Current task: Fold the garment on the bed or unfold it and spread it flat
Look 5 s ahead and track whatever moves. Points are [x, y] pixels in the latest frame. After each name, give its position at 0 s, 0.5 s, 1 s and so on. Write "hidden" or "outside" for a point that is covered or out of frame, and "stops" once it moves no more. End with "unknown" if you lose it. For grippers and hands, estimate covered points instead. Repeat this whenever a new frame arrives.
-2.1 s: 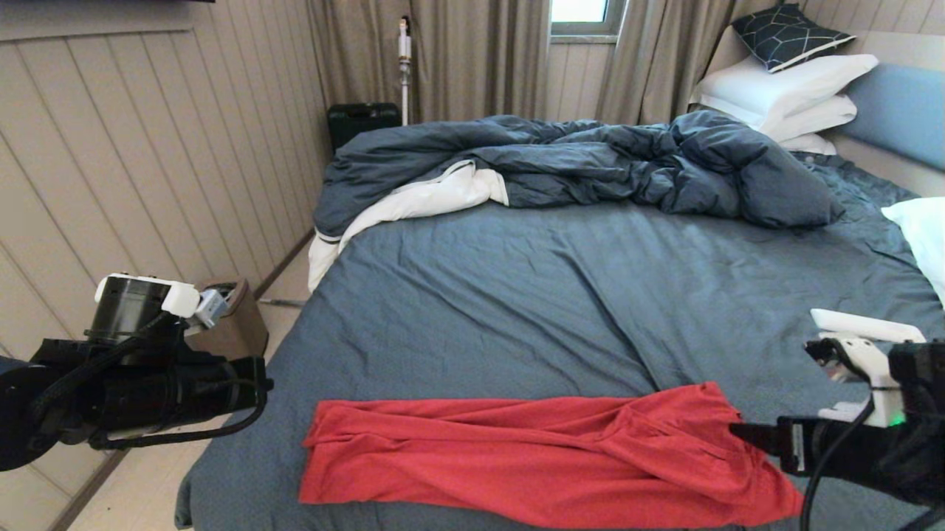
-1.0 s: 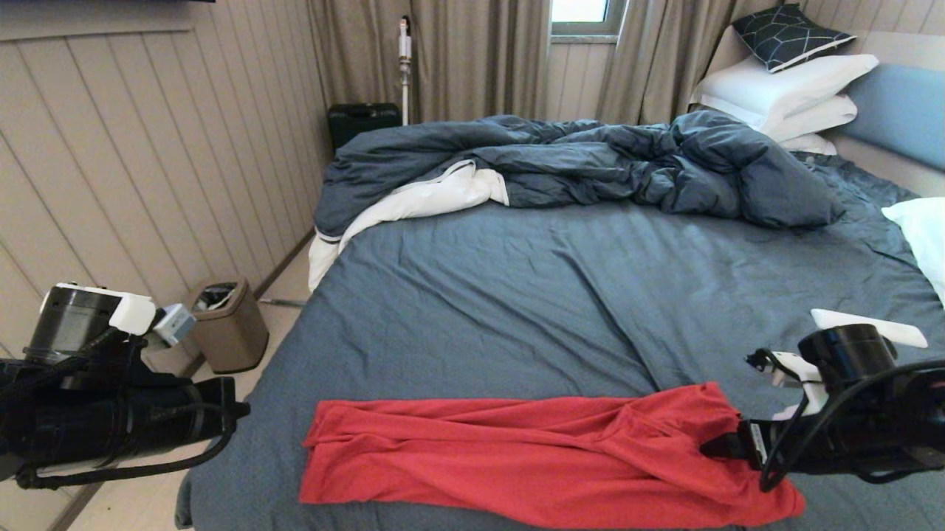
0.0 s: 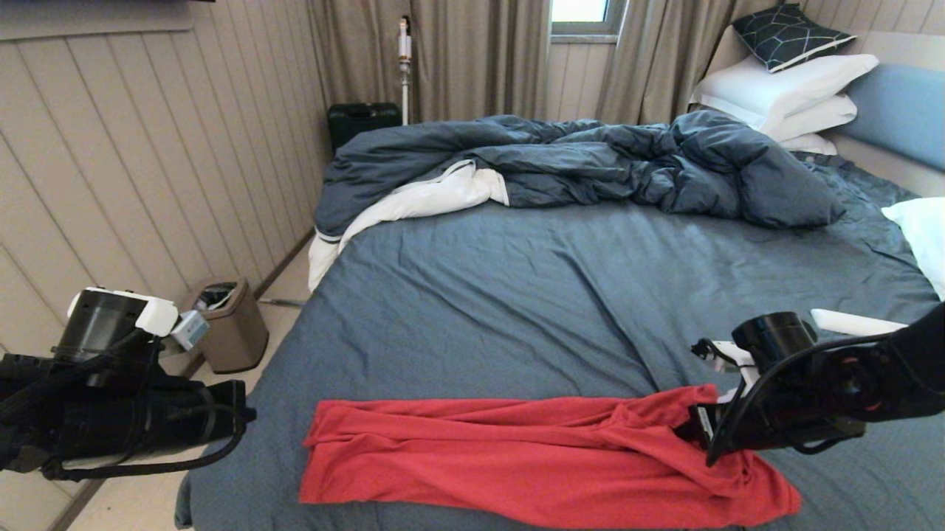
red shirt: [561, 456] [582, 451] [659, 439] [723, 432] [699, 431] [648, 431] [620, 431] [615, 429] [608, 428] [601, 430] [598, 432]
robot's right gripper: [702, 435] [739, 415] [806, 393] [903, 387] [794, 366] [659, 367] [583, 358] [581, 362] [572, 356] [551, 366] [548, 352]

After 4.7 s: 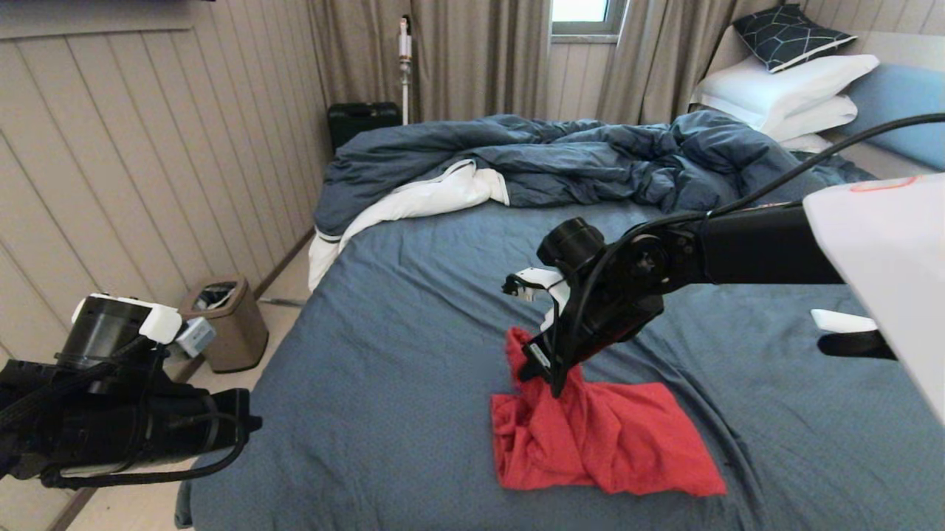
red shirt: [600, 431] [598, 432] [598, 432] [598, 432] [598, 432] [598, 432] [598, 433] [599, 436] [601, 444] stops
robot's right gripper: [542, 364] [559, 341] [598, 372] [619, 427] [590, 440] [567, 437] [569, 442] [571, 447] [584, 470] [582, 455] [639, 405]

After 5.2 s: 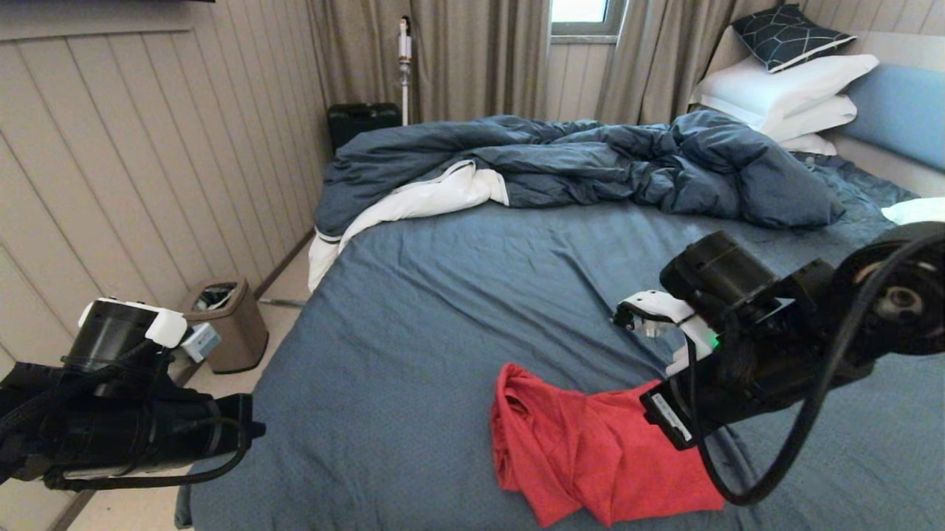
red shirt: [602, 450] [602, 450] [596, 451] [594, 451] [594, 451] [592, 453] [590, 455] stops
robot's left gripper: [244, 441] [246, 441] [247, 442] [247, 442] [247, 443] [247, 443] [250, 444] [251, 445] [252, 446] [249, 442] [170, 427]
robot's right gripper: [661, 411] [611, 417] [544, 432] [526, 446] [548, 419] [562, 416] [531, 454] [525, 433] [507, 416] [508, 404] [649, 320]

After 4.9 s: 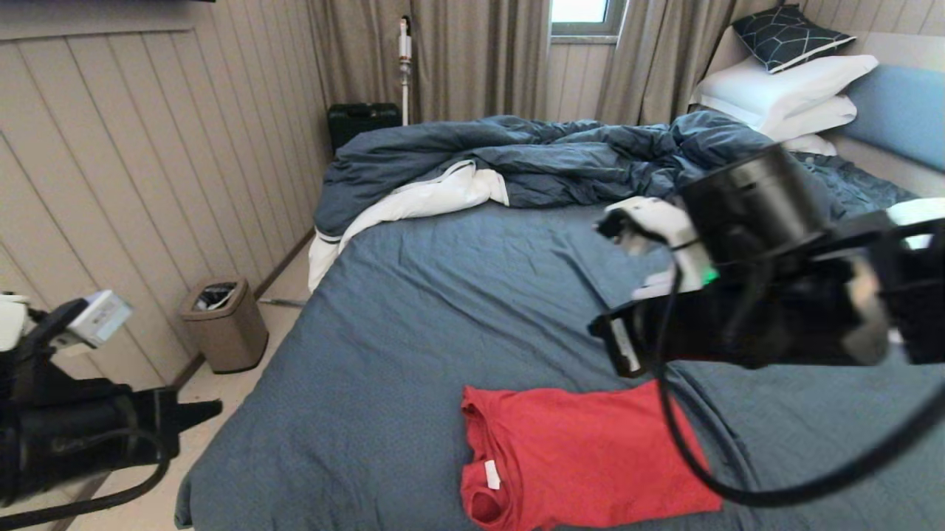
robot's left gripper: [193, 423] outside outside outside outside outside outside outside outside outside outside
robot's right gripper: [612, 326] outside outside outside outside outside outside outside outside outside outside

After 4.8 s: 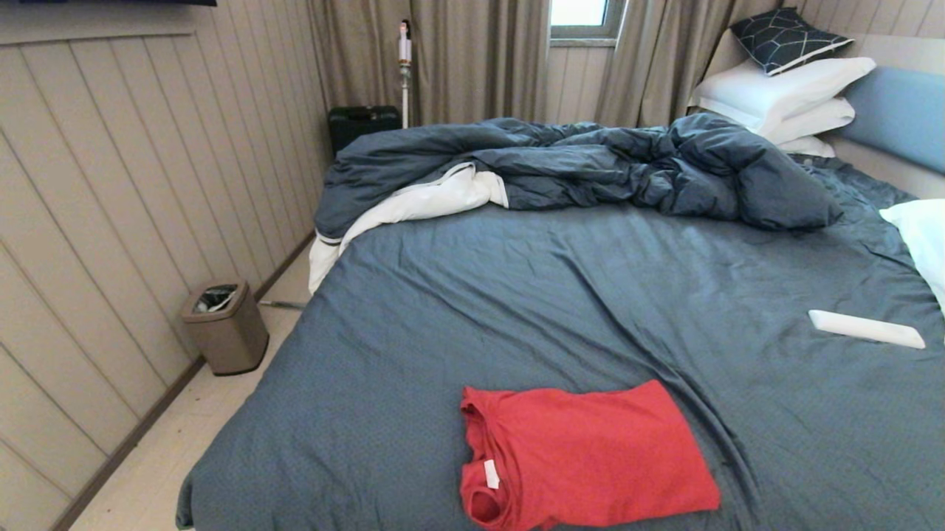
red shirt: [585, 457] [585, 457] [585, 457] [585, 457] [585, 457] [585, 457] [585, 457] [593, 450] [621, 434] [656, 428] [677, 434]
robot's right gripper: outside outside [813, 293] [644, 387] [576, 416] [517, 435] [512, 448] [526, 430] [635, 364] [781, 351] [820, 374]

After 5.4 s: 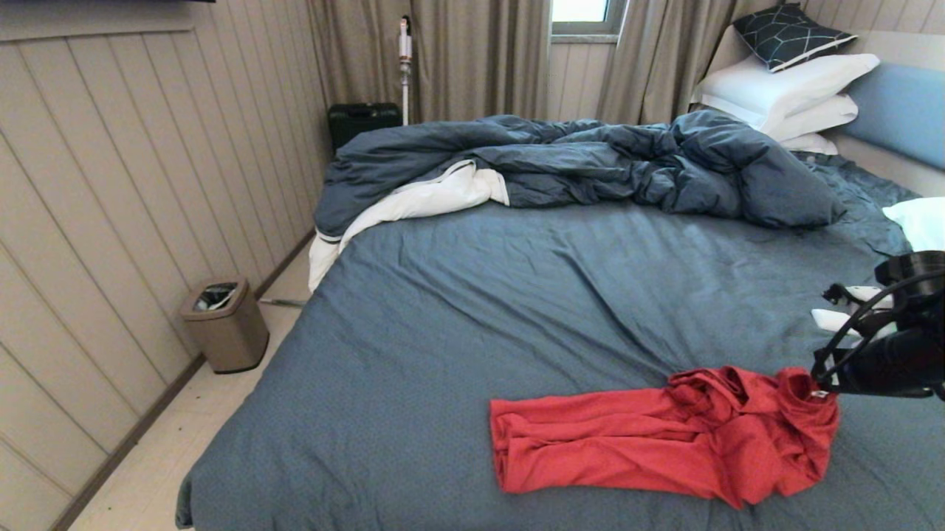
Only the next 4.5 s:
robot's left gripper: outside outside outside outside [153, 530] [380, 437] [457, 444] [490, 445] [496, 445] [508, 457]
robot's right gripper: [834, 387] [864, 365] [941, 402] outside outside [935, 467] [935, 459] [932, 458] [932, 459] [932, 450]

